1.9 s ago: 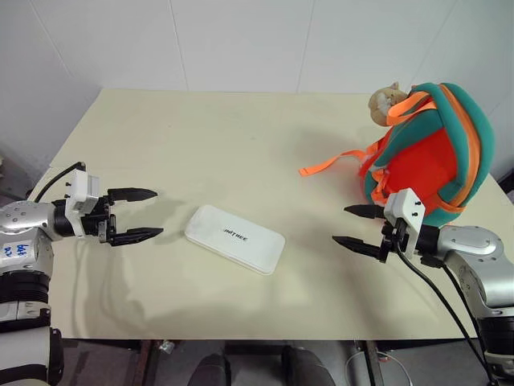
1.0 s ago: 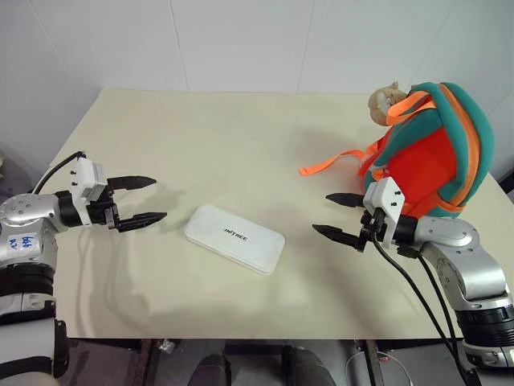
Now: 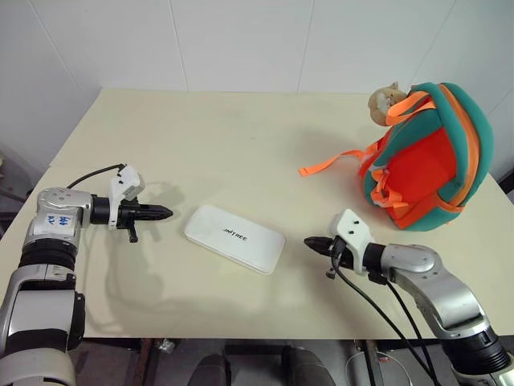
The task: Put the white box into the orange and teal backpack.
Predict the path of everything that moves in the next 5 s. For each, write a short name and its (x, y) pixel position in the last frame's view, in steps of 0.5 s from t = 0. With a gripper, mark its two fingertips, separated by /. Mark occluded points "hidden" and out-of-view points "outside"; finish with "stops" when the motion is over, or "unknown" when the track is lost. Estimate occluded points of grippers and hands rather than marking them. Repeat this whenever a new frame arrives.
white box: (235, 239) (238, 240) (241, 242) (246, 247) (251, 253) (251, 253) (250, 253) (249, 253) (246, 255) stops
left gripper: (172, 211)/(173, 214) (185, 221)/(186, 224) (194, 232)/(194, 234) (197, 241)/(197, 244) (201, 251)/(200, 254) (191, 247)/(194, 252) (179, 242)/(187, 250) (166, 237)/(180, 248) (174, 239)/(182, 241) (178, 243)/(184, 243) (180, 247)/(186, 246)
right gripper: (305, 239)/(304, 241) (296, 240)/(295, 243) (292, 239)/(291, 242) (296, 241)/(296, 244) (301, 244)/(301, 246) (304, 245)/(303, 247) (307, 246)/(304, 249) (311, 248)/(306, 250) (294, 253)/(289, 256) (304, 247)/(295, 255) (319, 237)/(305, 251)

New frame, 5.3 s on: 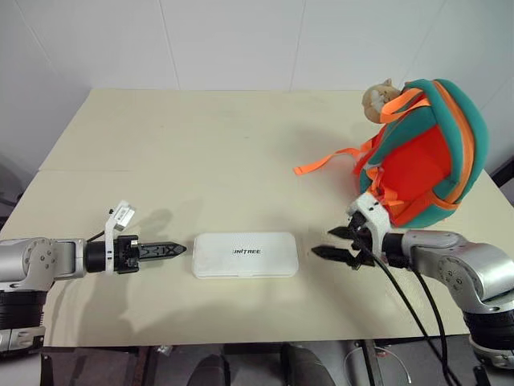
white box: (245, 255) (246, 254) (248, 253) (250, 250) (251, 249) (251, 247) (252, 245) (253, 244) (243, 215) (233, 185) (228, 166)
left gripper: (181, 249)/(187, 249) (188, 254)/(195, 252) (197, 254)/(206, 249) (206, 248)/(218, 237) (212, 251)/(224, 241) (217, 246)/(229, 237) (220, 240)/(230, 233) (222, 238)/(228, 234) (211, 214)/(216, 208) (199, 190)/(204, 183) (193, 175)/(198, 167)
right gripper: (328, 232)/(311, 249) (322, 223)/(305, 244) (315, 224)/(300, 248) (314, 225)/(300, 250) (314, 225)/(300, 251) (314, 227)/(301, 252) (315, 228)/(302, 254) (316, 227)/(304, 253) (342, 202)/(324, 223) (368, 177)/(345, 193) (379, 154)/(353, 166)

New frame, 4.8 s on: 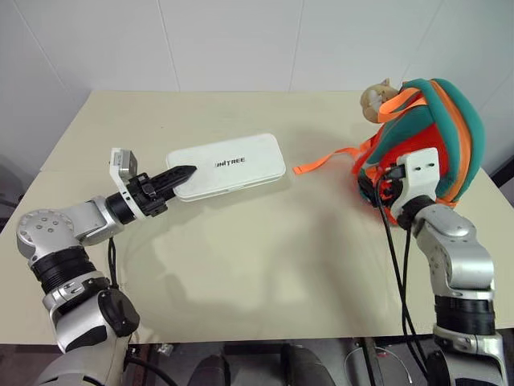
white box: (226, 167) (226, 168) (223, 172) (221, 175) (207, 175) (194, 175) (190, 176) (186, 177) (177, 149) (179, 150) (182, 150)
orange and teal backpack: (422, 155) (418, 153) (412, 150) (406, 146) (382, 159) (358, 174) (349, 195) (353, 222) (343, 210) (341, 207) (340, 204)
plush hamster zipper charm: (381, 103) (375, 102) (368, 101) (361, 101) (319, 125) (278, 153) (271, 194) (269, 239) (266, 225) (267, 220) (269, 216)
left gripper: (193, 175)/(197, 167) (192, 177)/(196, 169) (190, 180)/(194, 172) (188, 183)/(191, 175) (175, 181)/(178, 174) (163, 180)/(166, 172) (161, 180)/(164, 173) (154, 179)/(157, 173) (141, 158)/(145, 150) (139, 159)/(143, 155) (137, 161)/(141, 159)
right gripper: (384, 162)/(357, 175) (373, 147)/(350, 157) (363, 136)/(345, 142) (353, 125)/(340, 128) (319, 152)/(314, 158) (294, 183)/(292, 190) (312, 235)/(312, 244) (341, 279)/(345, 289) (328, 257)/(330, 267) (327, 251)/(330, 260) (327, 245)/(330, 254)

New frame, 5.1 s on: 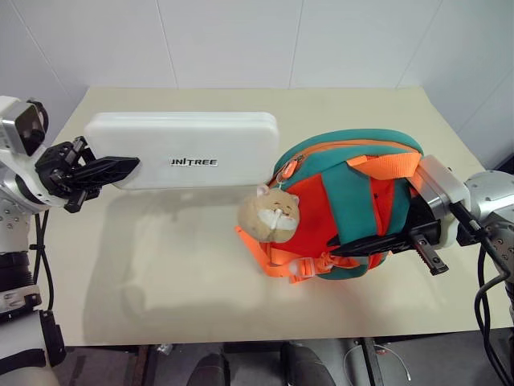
white box: (182, 150) (186, 156) (220, 165) (246, 185) (277, 194) (297, 204) hidden hidden hidden hidden hidden
orange and teal backpack: (340, 203) (342, 203) (343, 202) (338, 201) (342, 202) (348, 205) (348, 211) (341, 211) (328, 208) (318, 206) (316, 205)
plush hamster zipper charm: (269, 215) (272, 213) (271, 212) (263, 218) (257, 212) (253, 209) (255, 210) (263, 216) (252, 211) (241, 206) (234, 203)
left gripper: (137, 162)/(141, 160) (143, 165)/(147, 165) (178, 167)/(183, 171) (210, 174)/(213, 186) (246, 175)/(247, 189) (274, 182)/(273, 198) (291, 192)/(289, 208) (305, 189)/(297, 219) (281, 178)/(268, 215) (254, 168)/(239, 209) (221, 161)/(207, 199)
right gripper: (327, 244)/(330, 253) (325, 242)/(328, 251) (322, 240)/(325, 249) (315, 238)/(319, 247) (308, 232)/(310, 241) (304, 233)/(305, 242) (303, 234)/(304, 243) (303, 228)/(304, 236) stops

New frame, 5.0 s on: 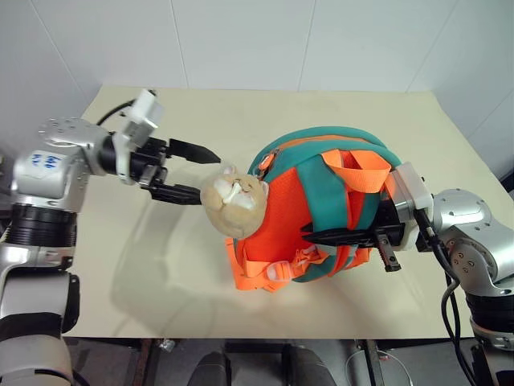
orange and teal backpack: (316, 205) (316, 209) (316, 213) (316, 216) (315, 217) (310, 217) (306, 218) (297, 218) (298, 218) (300, 219) (303, 221)
plush hamster zipper charm: (234, 203) (233, 206) (232, 208) (231, 212) (232, 216) (222, 216) (188, 211) (166, 237) (186, 257) (194, 256) (203, 257)
left gripper: (221, 161)/(207, 199) (224, 164)/(214, 203) (236, 175)/(231, 213) (245, 185)/(245, 222) (243, 193)/(250, 227) (228, 197)/(238, 219) (193, 190)/(202, 215) (169, 214)/(178, 242) (193, 237)/(195, 263) (195, 221)/(197, 249) (195, 205)/(196, 235)
right gripper: (300, 229)/(301, 237) (299, 237)/(300, 246) (296, 245)/(298, 253) (295, 249)/(296, 257) (294, 249)/(295, 257) (293, 249)/(295, 257) (293, 250)/(295, 258) (295, 253)/(296, 261) (293, 252)/(294, 260) (307, 239)/(305, 258) (324, 222)/(318, 256)

